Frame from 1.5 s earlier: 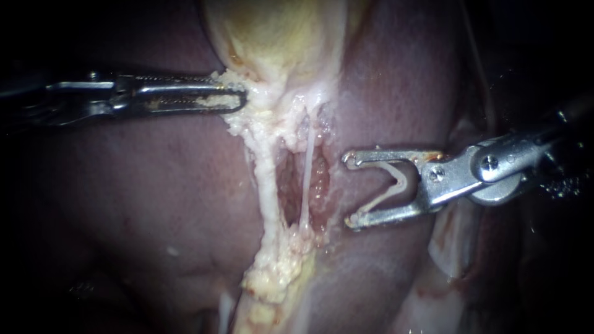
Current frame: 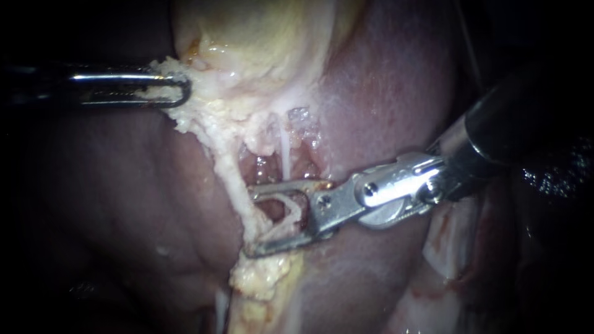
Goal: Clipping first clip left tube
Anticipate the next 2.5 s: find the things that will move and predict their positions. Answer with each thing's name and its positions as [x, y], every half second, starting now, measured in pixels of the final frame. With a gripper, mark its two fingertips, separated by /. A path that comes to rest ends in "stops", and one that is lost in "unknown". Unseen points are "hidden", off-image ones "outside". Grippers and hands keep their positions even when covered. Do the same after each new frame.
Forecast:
white surgical clip: [278, 216] [266, 231] [247, 250] [236, 266] [230, 260] [227, 256]
thick white tissue tube: [237, 189] [227, 193] [226, 197] stops
right gripper: [248, 192]/[247, 252] [232, 209]/[232, 268] [204, 232]/[213, 285] [193, 246]/[199, 300] [191, 253]/[194, 278] [190, 253]/[192, 267]

